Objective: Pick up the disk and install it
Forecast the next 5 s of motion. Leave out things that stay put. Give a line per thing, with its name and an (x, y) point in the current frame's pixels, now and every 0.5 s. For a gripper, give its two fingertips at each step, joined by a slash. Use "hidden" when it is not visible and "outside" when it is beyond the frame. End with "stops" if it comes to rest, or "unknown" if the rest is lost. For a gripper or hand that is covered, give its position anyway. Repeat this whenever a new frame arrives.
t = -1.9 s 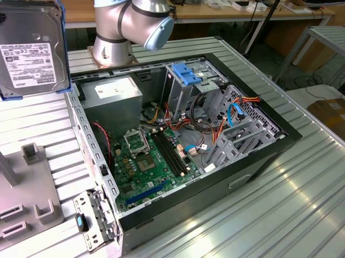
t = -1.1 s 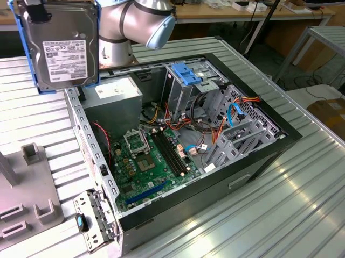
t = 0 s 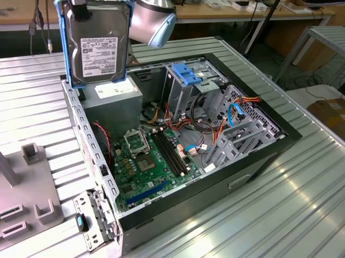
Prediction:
hard drive in blue caddy: (97, 44) (123, 41) (143, 39) (155, 39) (167, 38) (180, 39) (192, 40) (204, 41) (211, 47) (217, 52) (224, 57)
gripper: (83, 12)/(88, 20) (104, 11)/(111, 19) (131, 10)/(138, 17) (146, 9)/(153, 16) (162, 9)/(170, 16) (184, 8)/(192, 15) (196, 12)/(204, 19) (199, 15)/(208, 22) (205, 20)/(214, 27) (212, 26)/(221, 33) (218, 29)/(228, 37)

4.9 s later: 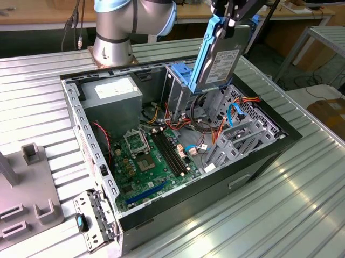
hard drive in blue caddy: (223, 55) (230, 62) (238, 70) (247, 79) (254, 86) (258, 90) (262, 92) stops
gripper: (217, 29)/(226, 36) (224, 34)/(234, 42) (234, 41)/(244, 50) (246, 51)/(257, 60) (255, 59)/(267, 69) (260, 64)/(272, 74) (260, 65)/(272, 75) (260, 65)/(272, 75) (260, 65)/(272, 75) (261, 64)/(273, 74) (261, 69)/(272, 79)

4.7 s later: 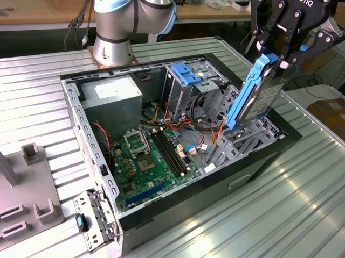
hard drive in blue caddy: (263, 92) (262, 95) (260, 100) (258, 104) (256, 107) (254, 110) (252, 113) (250, 116) (249, 119) (247, 121) (239, 134)
gripper: (262, 65)/(274, 74) (261, 70)/(272, 80) (261, 75)/(271, 84) (258, 80)/(268, 89) (258, 80)/(268, 90) (256, 83)/(266, 93) (254, 87)/(264, 96) (249, 95)/(259, 104) (247, 98)/(256, 107) (244, 103)/(253, 112) (244, 103)/(253, 112)

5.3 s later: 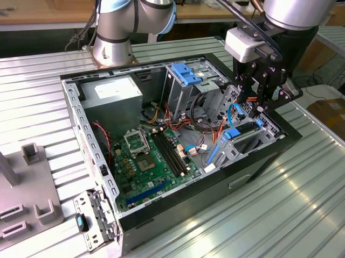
gripper: (243, 101)/(254, 113) (247, 100)/(258, 112) (249, 100)/(261, 112) (245, 102)/(257, 114) (247, 104)/(258, 115) (245, 106)/(256, 117) stops

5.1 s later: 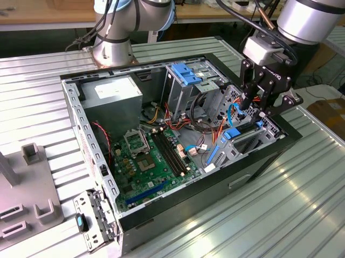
gripper: (246, 108)/(256, 119) (246, 105)/(256, 116) (246, 105)/(256, 116) (246, 105)/(256, 116) (244, 104)/(254, 115) (242, 104)/(252, 115) (241, 105)/(250, 117) stops

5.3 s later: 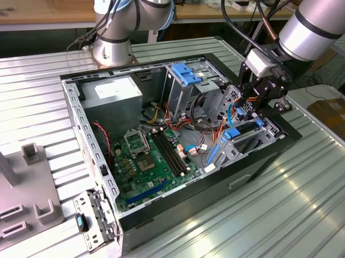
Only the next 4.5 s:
gripper: (240, 106)/(248, 117) (242, 110)/(245, 114) (243, 111)/(244, 113) (247, 113)/(248, 115) (249, 116)/(251, 118) (249, 116)/(251, 118) (251, 118)/(253, 120) (251, 120)/(252, 122) stops

